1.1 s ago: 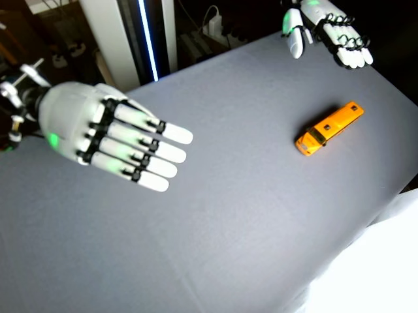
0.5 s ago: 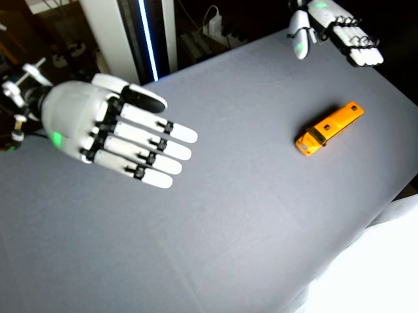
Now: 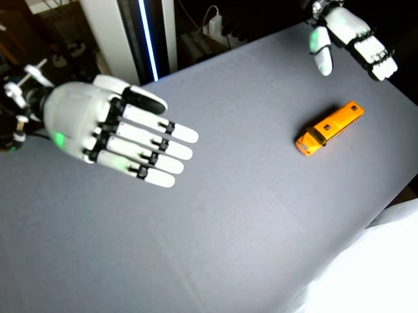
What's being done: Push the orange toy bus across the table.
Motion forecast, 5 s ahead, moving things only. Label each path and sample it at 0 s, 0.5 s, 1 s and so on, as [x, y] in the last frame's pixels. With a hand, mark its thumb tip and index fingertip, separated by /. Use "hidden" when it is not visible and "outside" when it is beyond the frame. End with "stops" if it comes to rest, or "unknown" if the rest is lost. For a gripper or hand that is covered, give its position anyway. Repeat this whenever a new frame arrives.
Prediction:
orange toy bus: [329, 128] [329, 128] [329, 128] [326, 131] [309, 143] [274, 168] [233, 197] [192, 227] [151, 256] [116, 280] [90, 299]
left robot hand: [165, 109]/[196, 138] [166, 109]/[197, 137] [166, 109]/[198, 137] [167, 107]/[198, 136] [167, 106]/[199, 135] [166, 105]/[197, 135] [163, 103]/[195, 134] [155, 95]/[186, 113] stops
right robot hand: [327, 74]/[379, 79] [331, 87]/[372, 96] [332, 94]/[368, 104] [325, 101]/[360, 112] [311, 109]/[344, 124] [298, 101]/[336, 117] [306, 68]/[359, 76] [299, 40]/[359, 41] [297, 35]/[363, 34] stops

